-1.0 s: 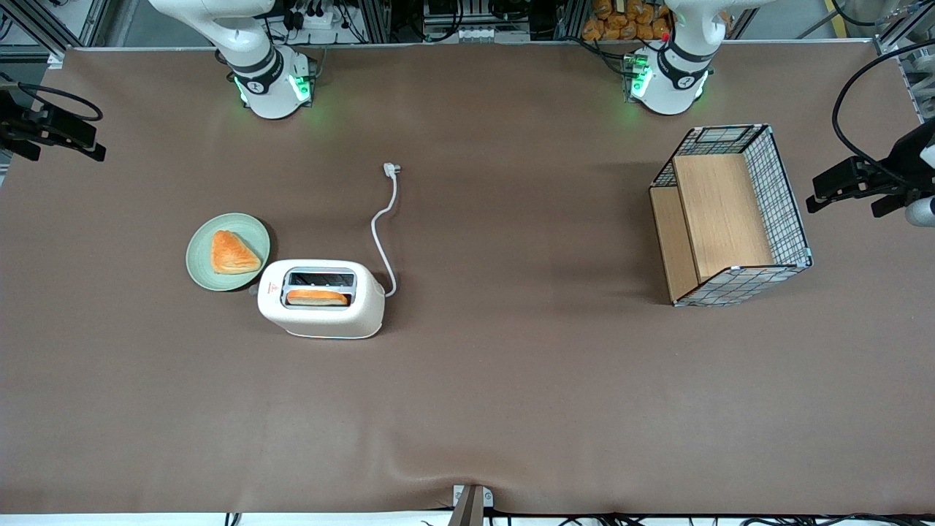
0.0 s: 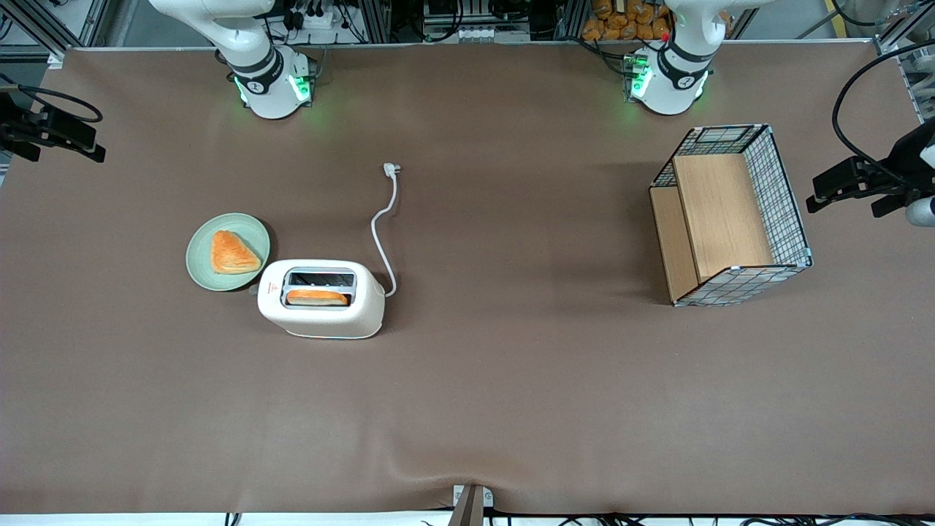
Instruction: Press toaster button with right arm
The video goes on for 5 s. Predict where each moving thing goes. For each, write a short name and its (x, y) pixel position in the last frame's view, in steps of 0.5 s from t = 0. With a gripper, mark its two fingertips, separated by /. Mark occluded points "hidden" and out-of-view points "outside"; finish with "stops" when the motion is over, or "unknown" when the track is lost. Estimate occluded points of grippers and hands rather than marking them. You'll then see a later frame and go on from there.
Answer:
gripper: (43, 157)/(103, 157) (47, 161)/(106, 161) (69, 181)/(124, 181) (122, 209)/(168, 208) (182, 233)/(214, 233) (232, 258)/(241, 258) (237, 272)/(241, 272) (251, 281)/(251, 281) (256, 286)/(257, 286) (260, 289)/(260, 289) (263, 291)/(263, 291)

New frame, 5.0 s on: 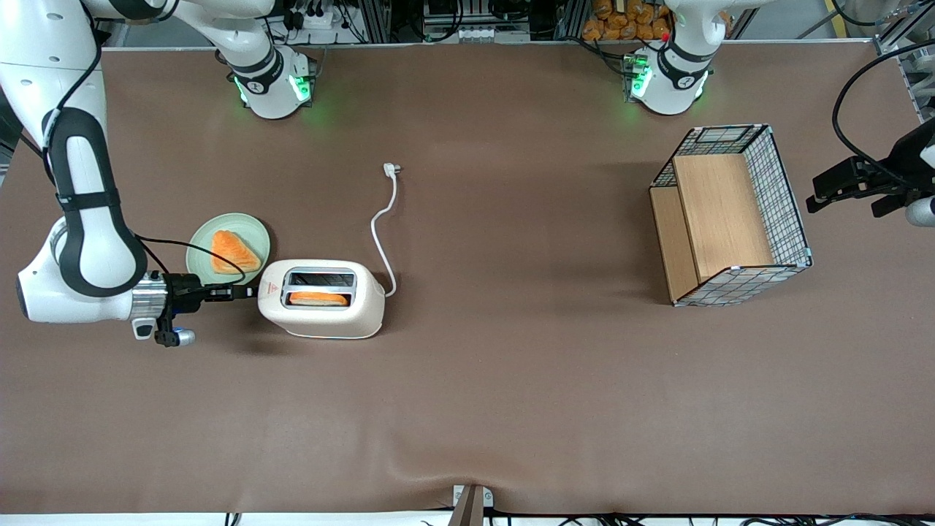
gripper: (263, 291)/(263, 291) (267, 294)/(267, 294) (267, 295)/(267, 295) (266, 295)/(266, 295) (266, 303)/(266, 303) (250, 322)/(258, 321) (215, 330)/(245, 319) (157, 302)/(197, 287) (121, 252)/(169, 241) (109, 219)/(159, 219) (57, 191)/(111, 195)

